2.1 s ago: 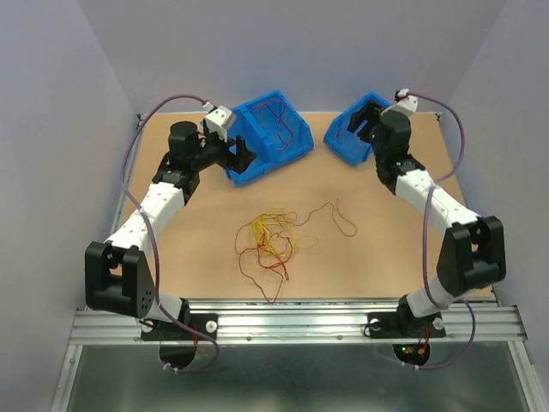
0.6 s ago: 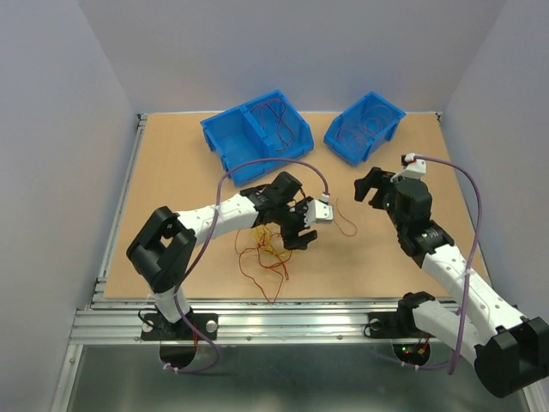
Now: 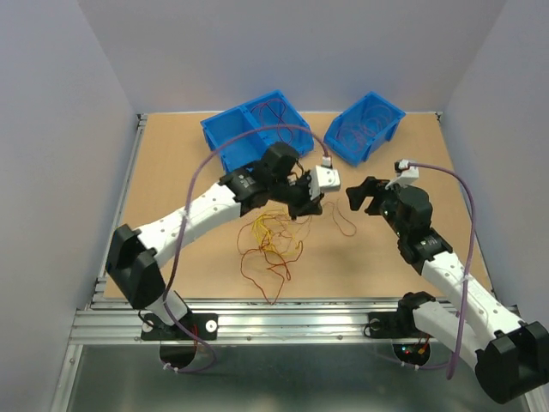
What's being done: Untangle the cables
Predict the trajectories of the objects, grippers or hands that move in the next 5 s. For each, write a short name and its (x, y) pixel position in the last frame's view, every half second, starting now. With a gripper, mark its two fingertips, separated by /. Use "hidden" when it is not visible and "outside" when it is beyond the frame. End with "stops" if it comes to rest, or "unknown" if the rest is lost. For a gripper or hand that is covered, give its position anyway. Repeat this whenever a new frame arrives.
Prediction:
thin yellow cable: (281, 228) (285, 117) (271, 112) (235, 79) (168, 69) (166, 78) (208, 101) (249, 124) (249, 132) (249, 140) (250, 145)
thick yellow cable: (269, 233) (295, 226) (280, 234) (302, 227) (325, 226) (335, 225) stops
thin yellow cable: (276, 228) (302, 213) (279, 222) (304, 211) (331, 213) (341, 215) stops
thin red cable: (262, 253) (306, 220) (265, 222) (286, 218) (319, 211) (333, 209) stops
thick red cable: (273, 260) (309, 239) (268, 248) (284, 223) (317, 212) (330, 208) stops
thin dark red cable: (319, 221) (313, 211) (280, 214) (325, 213) (353, 228) (364, 233) (363, 233) (362, 233) stops
robot's left gripper: (322, 212)/(322, 212) (258, 56)/(258, 56) (256, 33)/(256, 33) (193, 7)/(193, 7) (126, 31)/(126, 31) (188, 37)/(188, 37) (217, 39)/(217, 39) (227, 53)/(227, 53) (225, 102)/(225, 102) (212, 104)/(212, 104) (224, 125)/(237, 130)
robot's right gripper: (346, 189)/(368, 189) (301, 203)/(314, 188) (286, 220)/(286, 220) (363, 210)/(363, 210) (398, 220)/(398, 220) (396, 226)/(396, 226) (393, 224)/(393, 224) (390, 222)/(390, 222) (388, 221)/(388, 221) (386, 222)/(386, 222) (382, 221)/(382, 221)

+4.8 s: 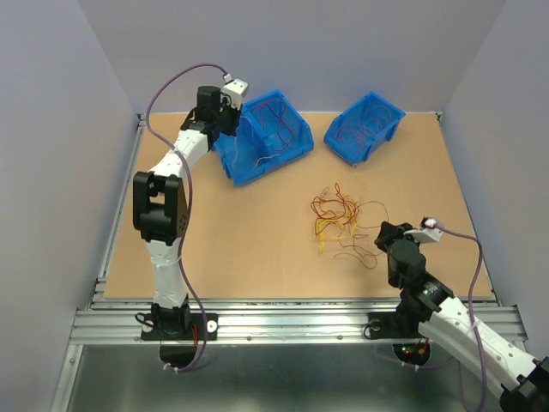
thick yellow cable: (335, 225) (333, 225) (332, 225) (330, 221) (329, 198) (322, 188) (317, 187) (318, 182) (316, 177) (302, 189) (300, 193)
thin yellow cable: (341, 215) (340, 215) (339, 214) (336, 209) (331, 195) (329, 198) stops
thin red cable: (333, 209) (333, 208) (333, 206) (335, 197) (329, 140) (313, 112) (296, 101) (314, 72) (316, 61) (325, 52) (306, 67)
thick red cable: (330, 208) (330, 207) (329, 207) (327, 206) (322, 194) stops
thin dark red cable: (360, 233) (356, 237) (351, 240) (347, 239) (342, 230) stops
robot's left gripper: (236, 123)/(236, 123) (219, 118)/(238, 127) (256, 141)/(269, 158) (258, 153)/(258, 153) (226, 124)/(226, 124) (227, 138)/(241, 146) (232, 114)/(250, 130) (276, 182)/(287, 200) (301, 170)/(306, 176) (293, 189)/(293, 189) (285, 185)/(290, 189)
robot's right gripper: (385, 222)/(385, 222) (356, 208)/(356, 208) (352, 203)/(352, 203) (352, 179)/(352, 179) (344, 104)/(344, 104) (322, 67)/(322, 67) (301, 54)/(301, 54) (323, 29)/(323, 29) (331, 21)/(331, 21) outside outside

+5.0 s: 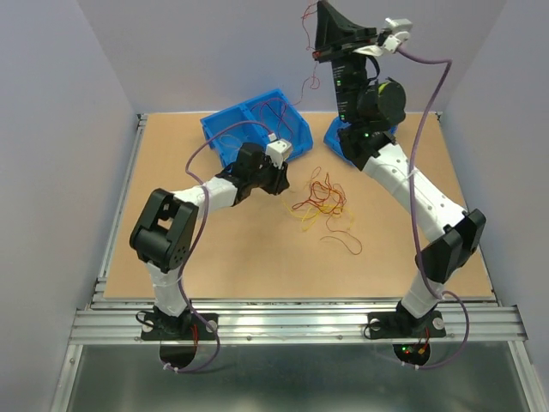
thick yellow cable: (300, 193) (299, 195) (298, 196) (298, 196) (295, 187) (281, 147) (197, 123) (190, 113) (209, 111) (229, 110) (247, 122)
thin yellow cable: (329, 202) (329, 202) (329, 202) (329, 202) (327, 199) (322, 190) (345, 198) (348, 199) (339, 189) (329, 178) (318, 167)
thin red cable: (307, 64) (287, 97) (280, 117) (276, 125) stops
thick red cable: (321, 196) (321, 196) (321, 196) (321, 196) (322, 196) (328, 199) (346, 201) (348, 201) (338, 185) (326, 166) (314, 144)
thin dark red cable: (340, 227) (340, 227) (340, 227) (340, 227) (340, 228) (341, 230) (346, 240) (349, 244) (341, 233) (332, 219) (315, 193)
robot's left gripper: (285, 183)/(289, 186) (262, 177)/(267, 180) (255, 176)/(265, 182) (270, 186)/(280, 193) (282, 189)/(282, 189) (269, 131)/(269, 131) (172, 31)/(172, 31) (198, 42)/(198, 42) outside outside (221, 40)/(221, 40)
robot's right gripper: outside (294, 58)/(294, 58) (282, 104)/(282, 104) (283, 122)/(305, 119) (309, 184)/(331, 179) (319, 205)/(320, 204) (341, 203)/(341, 203) (344, 202)/(344, 202) (341, 202)/(341, 202) (331, 179)/(331, 179) (310, 131)/(310, 131)

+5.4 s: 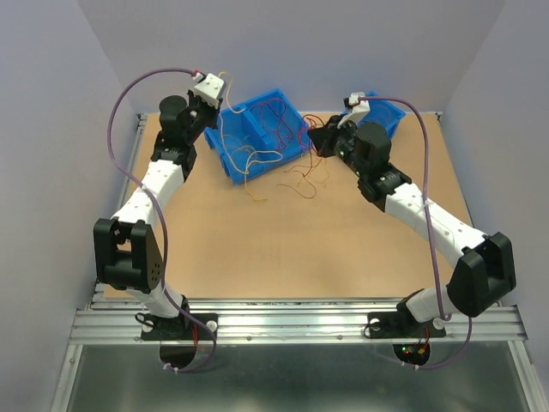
thick yellow cable: (245, 146) (250, 157) (253, 163) (253, 163) (253, 163) (253, 163) (253, 163) (253, 163) (253, 163) (250, 166) (249, 167)
thin yellow cable: (315, 167) (311, 165) (310, 159) (313, 152) (313, 152) (309, 150) (241, 139) (229, 134) (239, 140) (237, 148) (232, 152)
thick red cable: (311, 137) (307, 131) (308, 123) (313, 114) (315, 113) (319, 110) (321, 107) (324, 105) (301, 85) (275, 79) (267, 112)
thin dark red cable: (304, 173) (302, 173) (303, 170) (308, 166) (309, 165) (309, 164) (331, 153) (342, 147) (307, 134) (281, 136) (285, 157)
robot's left gripper: (221, 98)/(221, 98) (228, 129)/(237, 139) (237, 120)/(250, 138) (280, 164)/(288, 183) (294, 152)/(301, 167) (298, 160)/(298, 160) (192, 117)/(192, 117) (212, 123)/(212, 123) (236, 139)/(236, 139) (229, 145)/(236, 148) (221, 137)/(234, 142)
robot's right gripper: (308, 131)/(308, 131) (304, 132)/(304, 132) (309, 115)/(309, 115) (311, 108)/(311, 108) (313, 105)/(313, 105) (317, 104)/(317, 104) (353, 108)/(353, 108) (338, 100)/(338, 100) (291, 49)/(291, 49) (267, 34)/(267, 34) (262, 101)/(262, 101)

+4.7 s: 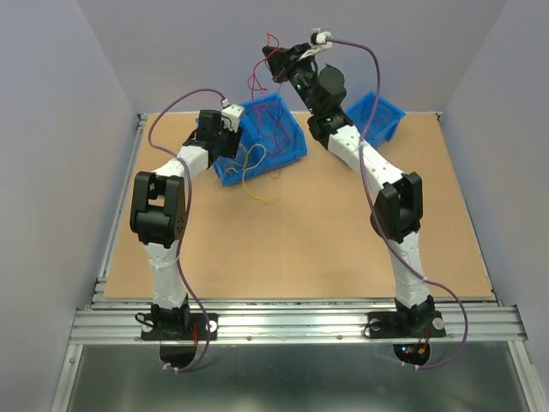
thick red cable: (264, 82) (269, 133) (271, 144) stops
thin dark red cable: (276, 142) (292, 167) (298, 170) (299, 172) stops
robot's left gripper: (227, 145)/(237, 149) (220, 133)/(234, 139) (238, 159)/(250, 169) (248, 163)/(252, 167) (243, 161)/(251, 169) (242, 155)/(254, 168) (235, 176)/(253, 190) (226, 175)/(247, 188) (236, 173)/(257, 187) (243, 188)/(257, 196) (249, 185)/(249, 185)
robot's right gripper: (263, 47)/(263, 47) (265, 119)/(265, 119) (275, 150)/(275, 150) stops

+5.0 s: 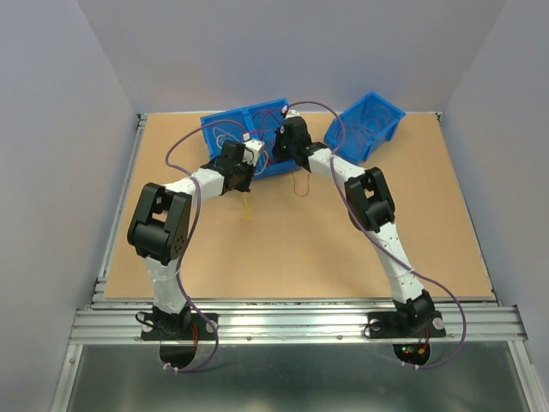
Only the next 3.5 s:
thick yellow cable: (244, 170) (247, 156) (231, 145) (230, 155) stops
thin dark red cable: (299, 174) (301, 174) (301, 175) (300, 176) (297, 170) (282, 144) (276, 147) (276, 149)
robot's left gripper: (249, 185)/(249, 185) (250, 158)/(250, 158) (228, 139)/(228, 139) (229, 153)/(237, 156) (215, 128)/(230, 133) (215, 133)/(230, 138) (210, 147)/(226, 154) (202, 145)/(224, 152)
robot's right gripper: (274, 151)/(274, 151) (267, 130)/(276, 129) (282, 157)/(298, 156) (290, 178)/(302, 177) (292, 176)/(292, 176) (266, 121)/(266, 121) (267, 149)/(267, 149) (256, 130)/(276, 126)

